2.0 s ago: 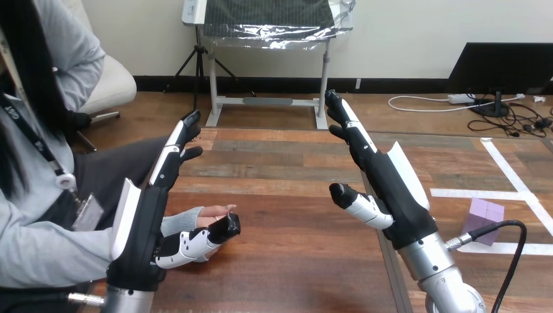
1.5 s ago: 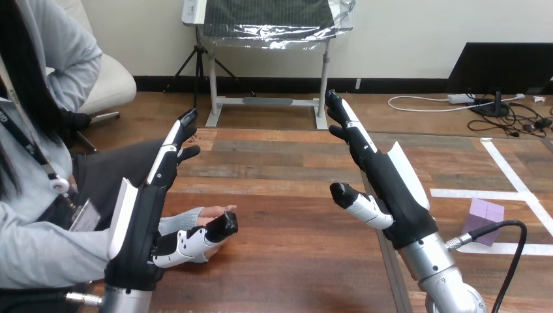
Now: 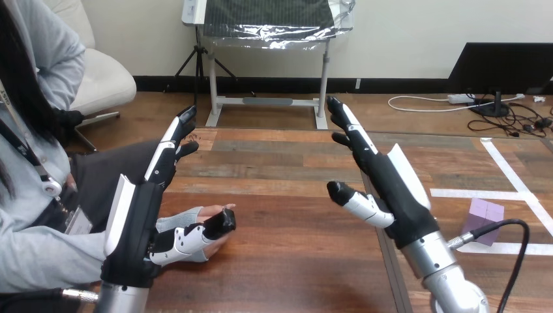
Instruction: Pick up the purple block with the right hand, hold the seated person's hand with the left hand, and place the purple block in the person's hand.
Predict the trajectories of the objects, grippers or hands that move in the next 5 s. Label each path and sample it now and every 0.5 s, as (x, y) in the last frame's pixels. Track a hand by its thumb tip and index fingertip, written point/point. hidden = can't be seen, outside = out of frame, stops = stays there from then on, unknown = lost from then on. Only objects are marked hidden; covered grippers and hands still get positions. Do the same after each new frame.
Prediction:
right robot hand: (331, 186)/(330, 99) (334, 174)/(345, 93) (337, 164)/(356, 84) (342, 155)/(368, 73) (361, 147)/(391, 71) (380, 138)/(414, 70) (395, 147)/(433, 86) (408, 159)/(449, 103) (417, 165)/(458, 114) (428, 172)/(468, 124) (434, 177)/(473, 133)

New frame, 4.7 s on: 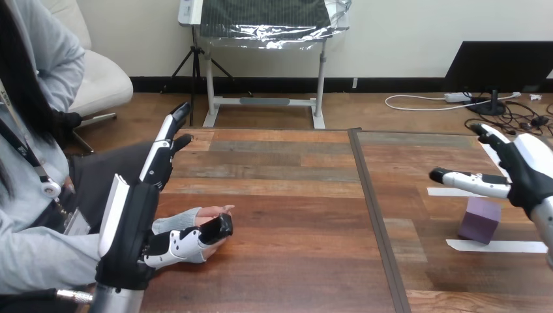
purple block: (481, 220) (481, 220) (481, 220) (481, 220) (480, 220) (478, 227) (486, 243) (496, 255) (504, 256) (511, 257) (511, 257)
left robot hand: (229, 222)/(188, 104) (229, 227)/(190, 108) (229, 228)/(191, 111) (225, 227)/(188, 110) (222, 226)/(185, 109) (223, 226)/(187, 110) (220, 226)/(184, 107) (214, 227)/(177, 106) (208, 228)/(171, 106) stops
right robot hand: (432, 174)/(472, 127) (435, 180)/(474, 137) (433, 186)/(468, 146) (431, 195)/(467, 156) (431, 205)/(464, 166) (430, 213)/(462, 176) (432, 223)/(461, 186) (440, 237)/(466, 200) (455, 246)/(475, 212) (463, 249)/(480, 218) (457, 243)/(478, 211)

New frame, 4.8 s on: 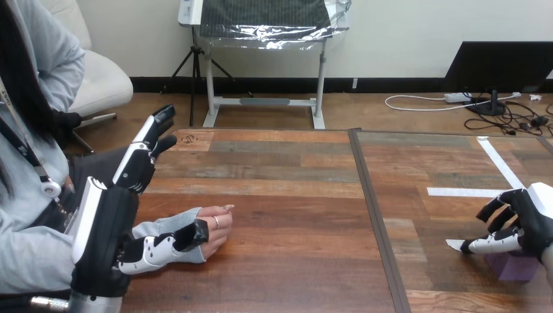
left robot hand: (204, 228)/(173, 106) (204, 228)/(173, 107) (207, 231)/(175, 107) (210, 231)/(179, 108) stops
right robot hand: (462, 247)/(479, 217) (448, 236)/(477, 201) (442, 222)/(474, 187) (439, 214)/(471, 179) (437, 205)/(469, 171) (437, 193)/(467, 162) (431, 180)/(459, 153) (421, 173)/(444, 149) (413, 169)/(432, 146) (408, 162)/(426, 136) (404, 155)/(421, 124)

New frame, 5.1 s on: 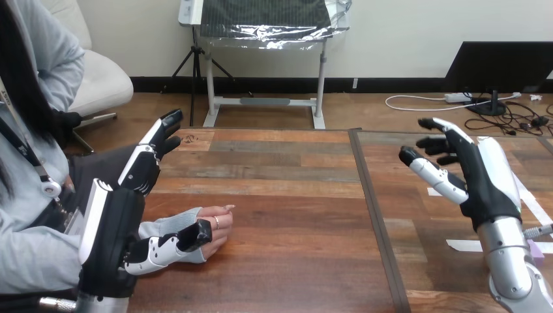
right robot hand: (403, 153)/(420, 122) (419, 147)/(445, 106) (436, 140)/(470, 91) (449, 142)/(492, 87) (458, 157)/(509, 101) (466, 171)/(526, 115) (470, 187)/(535, 137) (472, 204)/(539, 163) (474, 220)/(543, 189) (478, 224)/(546, 198) (476, 226)/(541, 204)

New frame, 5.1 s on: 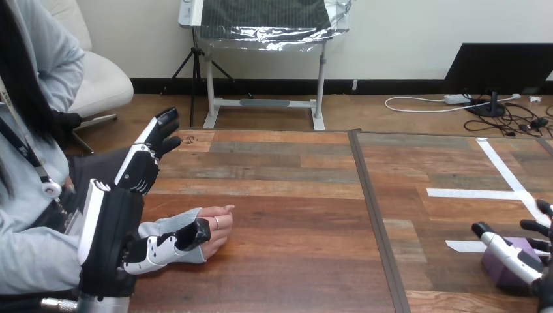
purple block: (510, 261) (509, 261) (507, 263) (502, 261) (485, 257) (461, 251) (446, 238) (437, 224) (430, 212) (426, 205) (419, 198)
left robot hand: (206, 227)/(175, 109) (206, 228)/(175, 108) (206, 228)/(175, 108) (205, 228)/(175, 109) (207, 227)/(177, 108) (210, 226)/(180, 108) (211, 224)/(180, 107) (209, 222)/(178, 106) (209, 222)/(177, 105) (217, 223)/(182, 109) (228, 222)/(190, 118)
right robot hand: (475, 227)/(539, 205) (469, 238)/(521, 213) (465, 241)/(506, 219) (459, 236)/(495, 223) (444, 231)/(479, 220) (424, 225)/(457, 214) (410, 213)/(442, 202) (401, 201)/(434, 189) (394, 191)/(427, 177) (389, 185)/(422, 170) (382, 178)/(413, 162)
person's hand: (234, 207)/(232, 218) (234, 207)/(232, 218) (234, 207)/(232, 218) (233, 207)/(232, 218) (233, 207)/(232, 218) (234, 207)/(232, 218) (234, 207)/(232, 218) (235, 207)/(232, 218) (236, 208)/(233, 220) (242, 215)/(238, 229) (249, 224)/(241, 235)

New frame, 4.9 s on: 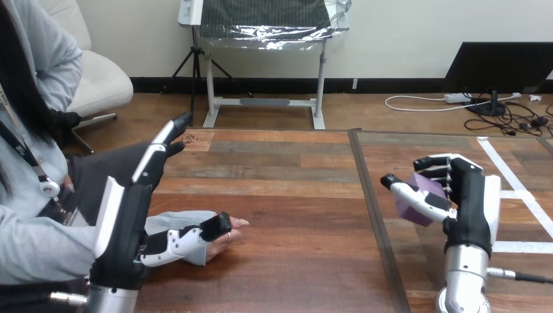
purple block: (421, 200) (414, 193) (407, 191) (398, 191) (394, 189) (391, 186) (387, 184) (384, 180) (382, 177) (380, 171) (379, 169)
left robot hand: (227, 220)/(190, 115) (227, 228)/(188, 130) (214, 238)/(178, 142) (206, 245)/(177, 150) (196, 254)/(179, 164) (187, 263)/(180, 179) (178, 273)/(181, 193) (168, 272)/(176, 200) (157, 267)/(170, 204) (149, 264)/(162, 209) (145, 262)/(155, 213)
right robot hand: (384, 180)/(415, 163) (377, 173)/(408, 158) (371, 172)/(401, 156) (363, 173)/(392, 156) (359, 171)/(388, 152) (355, 170)/(383, 150) (351, 169)/(378, 147) (348, 167)/(375, 144) (345, 164)/(372, 140) (343, 160)/(370, 135) (342, 157)/(369, 132)

